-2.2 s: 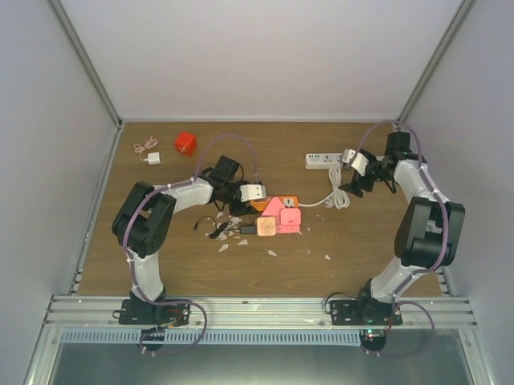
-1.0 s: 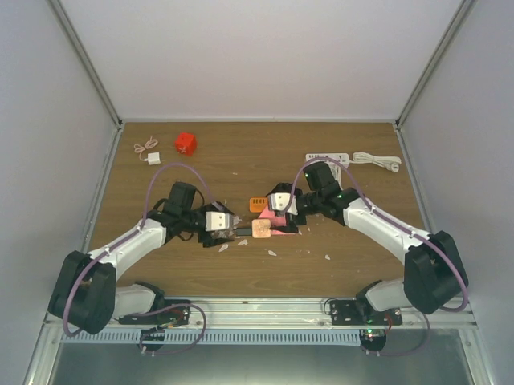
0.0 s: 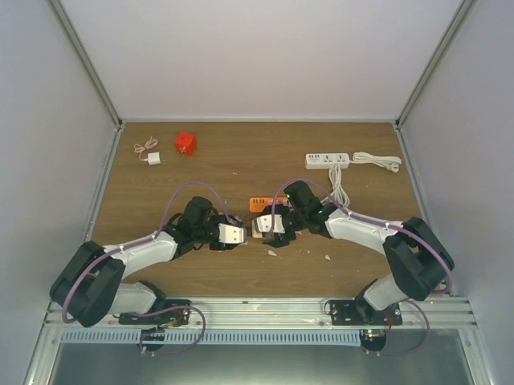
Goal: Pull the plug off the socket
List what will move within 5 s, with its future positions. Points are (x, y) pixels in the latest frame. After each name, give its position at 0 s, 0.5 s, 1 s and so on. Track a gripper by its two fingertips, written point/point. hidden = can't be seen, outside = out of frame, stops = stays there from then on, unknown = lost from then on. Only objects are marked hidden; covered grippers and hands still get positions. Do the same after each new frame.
black power adapter: (244, 231) (243, 231) (241, 231) (237, 231) (231, 231) (219, 226) (185, 203) (129, 191) (145, 184) (143, 175) (149, 179)
beige cube socket: (261, 228) (260, 228) (258, 229) (253, 229) (251, 229) (259, 227) (259, 227) (259, 227) (258, 227) (256, 223) (255, 222)
pink triangular socket: (275, 221) (273, 220) (270, 221) (266, 220) (262, 220) (271, 220) stops
orange power strip: (273, 205) (271, 204) (267, 204) (262, 203) (258, 204) (271, 203) stops
robot's left gripper: (242, 224)/(242, 241) (242, 228)/(243, 236) (238, 227)/(238, 235) (233, 226)/(233, 234) (227, 227)/(227, 236) (221, 226)/(222, 234) (182, 201)/(185, 208) (122, 192)/(130, 197) (141, 185)/(148, 187) (140, 176)/(146, 177) (141, 177)/(154, 178)
robot's right gripper: (263, 242)/(258, 218) (262, 238)/(258, 219) (261, 238)/(257, 219) (257, 238)/(254, 219) (253, 239)/(250, 219) (262, 237)/(259, 218) (262, 237)/(260, 218) (262, 237)/(260, 218) (261, 237)/(259, 218) (258, 233)/(257, 214) (257, 231)/(256, 213)

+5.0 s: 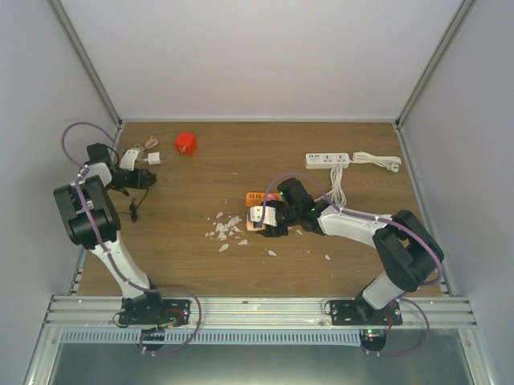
robot's left gripper: (141, 177)/(155, 179) (147, 172)/(160, 176) (180, 177)/(191, 190) (209, 190)/(215, 215) (246, 217)/(241, 243) (258, 212)/(254, 238) (259, 213)/(255, 234) stops
robot's right gripper: (257, 231)/(256, 213) (257, 232)/(256, 213) (257, 231)/(256, 213) (261, 234)/(261, 203) (283, 231)/(284, 203) (278, 228)/(278, 202) (273, 223)/(272, 200) (270, 221)/(269, 203) stops

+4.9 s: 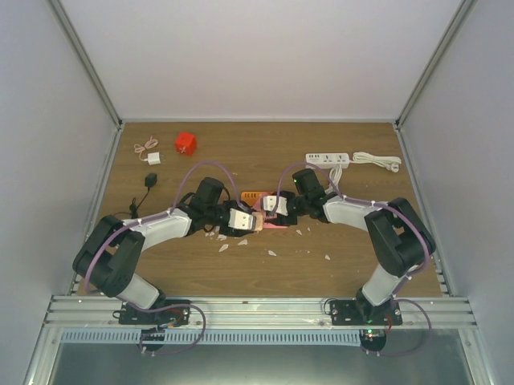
beige cube socket: (254, 221) (253, 221) (251, 221) (252, 222) (256, 222) (229, 196) (207, 178) (195, 171) (186, 166) hidden hidden
robot's left gripper: (255, 213)/(253, 232) (255, 213)/(253, 232) (253, 213)/(251, 232) (258, 212)/(257, 232) (258, 214)/(256, 234) (230, 192)/(232, 211) (196, 158)/(202, 175) (185, 153)/(188, 170) (187, 162)/(186, 178) (188, 158)/(184, 174) (190, 149)/(186, 175)
robot's right gripper: (267, 221)/(265, 204) (266, 221)/(265, 204) (264, 220)/(263, 203) (264, 217)/(263, 200) (264, 214)/(264, 197) (266, 217)/(266, 196) (266, 214)/(266, 190) (267, 208)/(270, 182) (270, 209)/(274, 183) (272, 209)/(277, 182) (275, 210)/(280, 183)

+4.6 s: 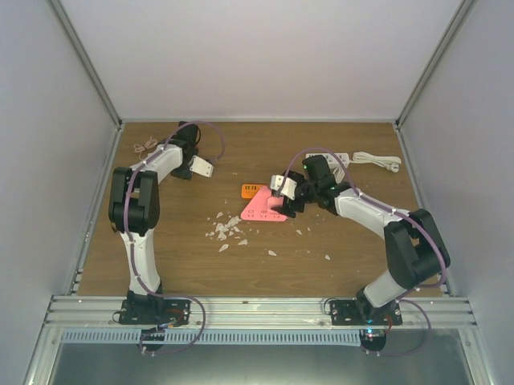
robot's left gripper: (188, 157)/(184, 175) (190, 149)/(187, 175) (197, 128)/(207, 155) (222, 156)/(234, 180) (246, 193)/(256, 207) (246, 201)/(256, 211) (245, 205)/(255, 213) (247, 205)/(257, 213) (255, 193)/(259, 212) (274, 206)/(272, 223) (276, 209)/(275, 217)
robot's right gripper: (273, 209)/(277, 182) (275, 210)/(280, 183) (281, 212)/(286, 186) (284, 207)/(288, 187) (281, 209)/(284, 194) (280, 207)/(282, 198) (280, 206)/(281, 198) (279, 214)/(279, 206) stops

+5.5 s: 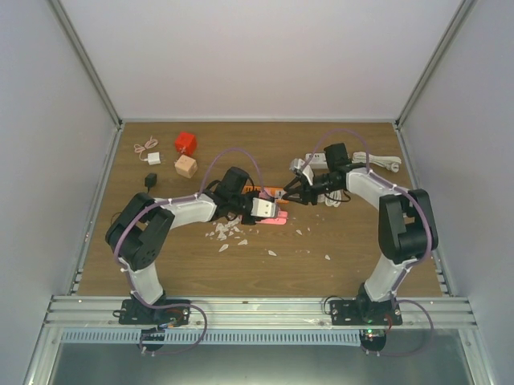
pink square plug: (278, 214) (277, 215) (277, 215) (276, 214) (275, 215) (274, 214) (275, 216) (276, 220) (264, 213) (251, 207) (251, 218)
robot's left gripper: (275, 212)/(275, 217) (274, 214)/(273, 219) (274, 214)/(273, 219) (274, 212)/(273, 218) (273, 214)/(272, 219) (272, 211)/(271, 216) (271, 214)/(270, 220) (275, 218)/(274, 223) (262, 214)/(261, 220) (246, 197)/(246, 203) (248, 215)/(247, 221)
robot's right gripper: (283, 198)/(284, 190) (268, 201)/(268, 198) (267, 201)/(267, 199) (265, 201)/(265, 199) (265, 208)/(265, 206) (264, 207)/(265, 205) (264, 208)/(265, 206) (264, 208)/(265, 206) (264, 205)/(266, 201) (268, 194)/(270, 186) (268, 202)/(269, 190)

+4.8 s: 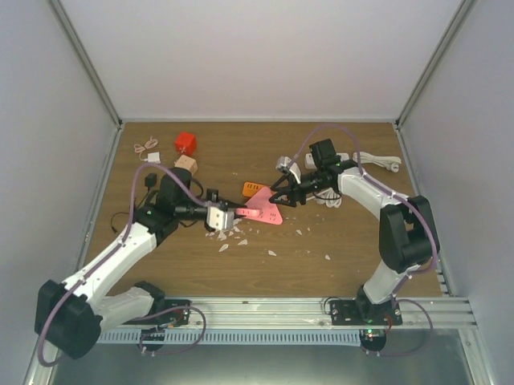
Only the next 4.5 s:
pink square plug: (249, 213) (255, 229) (255, 226) (256, 223) (257, 221) (258, 220) (259, 219) (256, 218) (243, 198) (209, 164)
robot's left gripper: (246, 208)/(245, 214) (251, 224)/(250, 229) (251, 225)/(250, 229) (252, 221)/(251, 226) (254, 220)/(252, 225) (256, 214)/(255, 219) (256, 212)/(255, 217) (254, 211)/(254, 216) (243, 204)/(242, 210) (213, 157)/(215, 162)
robot's right gripper: (270, 201)/(271, 190) (262, 208)/(261, 195) (257, 210)/(256, 196) (257, 210)/(255, 196) (259, 211)/(256, 195) (260, 210)/(257, 194) (262, 211)/(259, 194) (262, 214)/(259, 196) (266, 220)/(263, 196) (269, 211)/(269, 189)

